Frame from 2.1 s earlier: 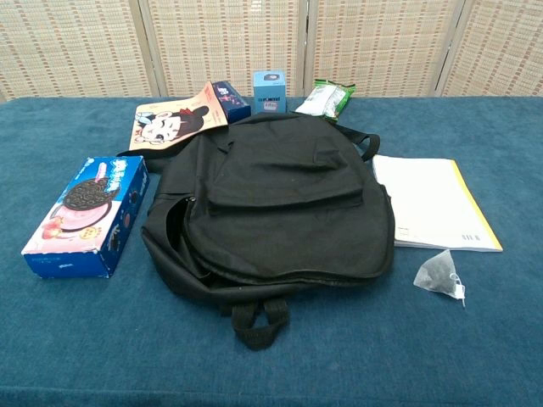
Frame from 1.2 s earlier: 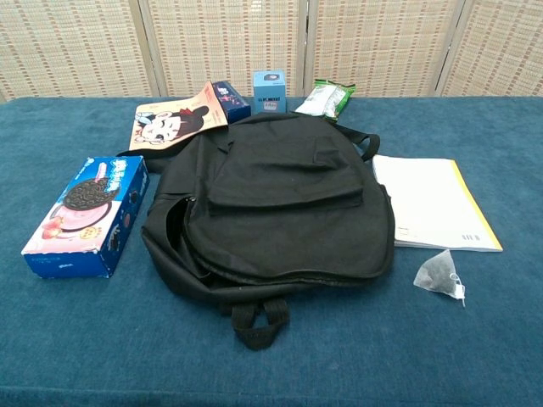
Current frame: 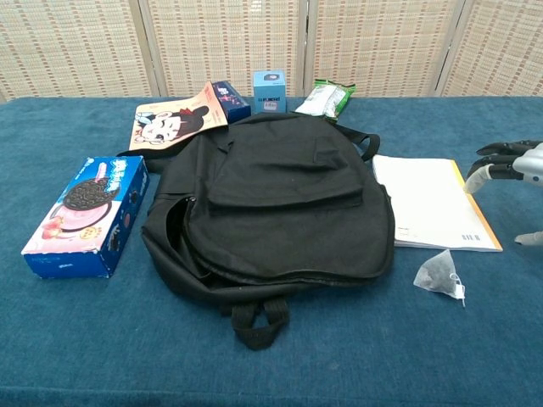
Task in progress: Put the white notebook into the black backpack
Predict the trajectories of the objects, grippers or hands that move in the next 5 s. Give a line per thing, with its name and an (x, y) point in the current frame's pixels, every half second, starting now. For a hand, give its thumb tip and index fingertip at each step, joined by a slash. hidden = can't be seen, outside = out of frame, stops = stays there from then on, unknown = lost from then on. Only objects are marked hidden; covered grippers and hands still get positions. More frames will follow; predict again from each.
white notebook: (429, 203) (429, 203) (428, 202) (420, 198) (404, 190) (398, 183) (399, 179) (402, 176) (422, 165) (463, 120) (495, 76)
right robot hand: (517, 240)/(467, 190) (503, 246)/(453, 199) (502, 248)/(449, 202) (488, 243)/(434, 195) (463, 231)/(416, 185) (434, 216)/(397, 179) (418, 207)/(395, 183) (417, 200)/(409, 190) (442, 178)/(436, 168) (502, 104)/(499, 91) outside

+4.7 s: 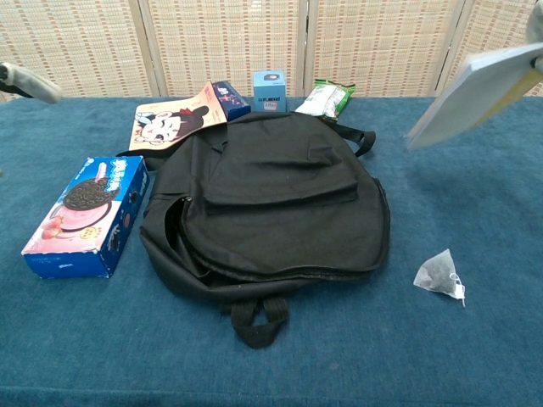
white notebook: (480, 92) (504, 65) (513, 56) (513, 63) (511, 68) (510, 71) (513, 73) (509, 58) (464, 24) (384, 34) (317, 103)
black backpack: (266, 210) (266, 210) (266, 210) (266, 210) (266, 210) (266, 210) (266, 210) (265, 210) (265, 200) (266, 192) (265, 186)
left robot hand: (1, 173)/(57, 99) (106, 207)/(170, 140) (177, 235)/(240, 175) (198, 257)/(257, 202) (207, 269)/(263, 216) (221, 262)/(266, 215) (233, 241)/(254, 215) (232, 199)/(238, 179) (215, 154)/(218, 131) (209, 127)/(209, 108) (207, 109)/(207, 92)
right robot hand: (535, 64)/(533, 45) outside outside outside outside outside outside outside outside (441, 0)/(428, 0) (381, 64)/(371, 55)

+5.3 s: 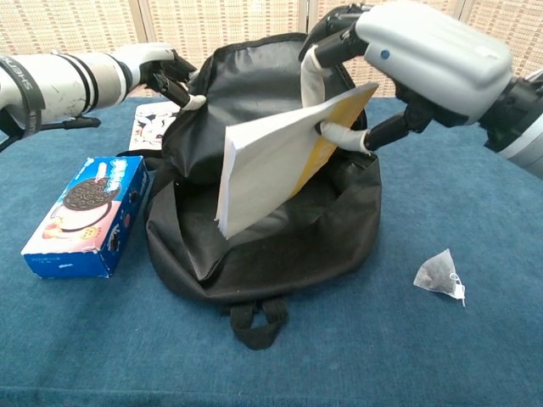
white notebook: (287, 155) (271, 208) (265, 206) (258, 201) (255, 201) (258, 203) (260, 205) (261, 206) hidden hidden hidden
black backpack: (265, 181) (263, 178) (262, 177) (262, 178) (261, 178) (260, 181) (260, 193) (260, 209) stops
left robot hand: (204, 99)/(204, 83) (199, 98)/(198, 81) (195, 98)/(194, 81) (192, 99)/(191, 82) (190, 103)/(189, 86) (186, 114)/(186, 97) (185, 148)/(189, 127) (185, 190)/(194, 164) (142, 151)/(161, 117) outside outside
right robot hand: (321, 128)/(313, 110) (312, 203)/(304, 192) (309, 207)/(300, 197) (302, 208)/(292, 198) (299, 215)/(270, 182) (308, 216)/(244, 139) (376, 179)/(315, 80) (485, 125)/(432, 9) (541, 148)/(507, 44) outside outside

